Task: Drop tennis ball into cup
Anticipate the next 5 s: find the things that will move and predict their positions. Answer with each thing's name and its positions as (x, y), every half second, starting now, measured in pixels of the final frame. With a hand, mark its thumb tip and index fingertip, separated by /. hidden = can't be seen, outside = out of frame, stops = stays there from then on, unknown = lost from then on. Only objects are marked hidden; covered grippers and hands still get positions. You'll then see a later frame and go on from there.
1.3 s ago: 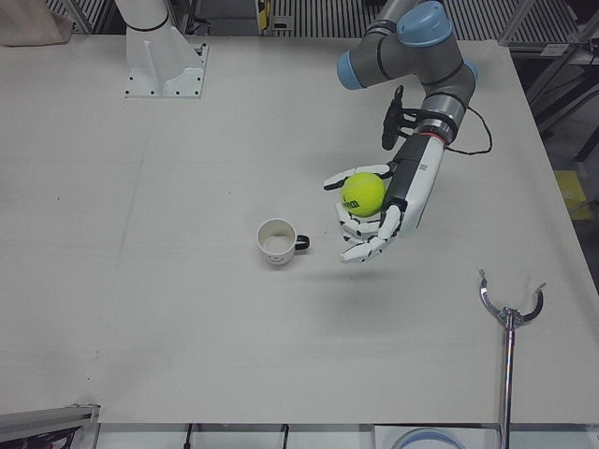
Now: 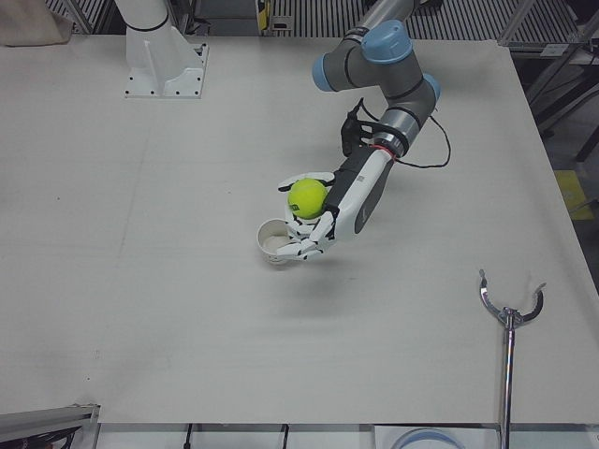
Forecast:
yellow tennis ball: (308, 198) (278, 204) (263, 211) (247, 218) (239, 224) (248, 226) (265, 224) (269, 229) (273, 233) (276, 235) (278, 233)
five-fingered robot hand: (278, 188)/(277, 253) (252, 186)/(243, 255) (239, 192)/(228, 259) (227, 199)/(213, 264) (220, 204)/(205, 268) (228, 206)/(215, 270) (243, 204)/(234, 268) (245, 198)/(236, 269) (247, 192)/(238, 271) (255, 185)/(249, 270) (283, 173)/(286, 261)

